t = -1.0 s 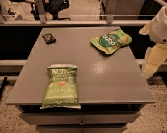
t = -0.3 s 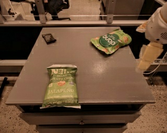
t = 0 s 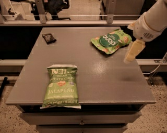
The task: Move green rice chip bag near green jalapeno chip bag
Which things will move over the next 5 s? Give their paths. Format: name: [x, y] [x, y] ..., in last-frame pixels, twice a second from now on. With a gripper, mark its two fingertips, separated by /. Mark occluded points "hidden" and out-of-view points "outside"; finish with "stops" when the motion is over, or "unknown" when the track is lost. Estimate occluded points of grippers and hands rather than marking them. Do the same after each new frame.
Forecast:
green dang rice chip bag: [111, 42] [111, 42] [111, 41] [109, 39] [107, 38] stops
robot gripper: [127, 62]/[128, 28] [116, 53]/[122, 25] [115, 49]/[122, 26] [117, 46]/[122, 30] [119, 41]/[121, 35] [121, 39]/[122, 36] [121, 39]/[122, 36] [120, 39]/[121, 37] [120, 40]/[121, 38] [119, 44]/[124, 33] [116, 43]/[122, 35]

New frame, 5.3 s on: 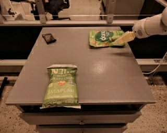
green dang rice chip bag: [107, 39] [106, 39] [105, 39] [103, 41] [102, 41] [99, 43] [93, 48] [89, 52] [89, 54] [90, 56] [90, 56]
robot gripper: [114, 43]/[120, 36] [112, 42]/[118, 36] [110, 42]/[116, 36] [111, 40]/[114, 36] [110, 39]/[113, 36] [108, 40]/[110, 37] [103, 45]/[105, 42] [98, 48]/[100, 46] [94, 51]/[100, 46] [92, 53]/[102, 47] [99, 52]/[105, 47]

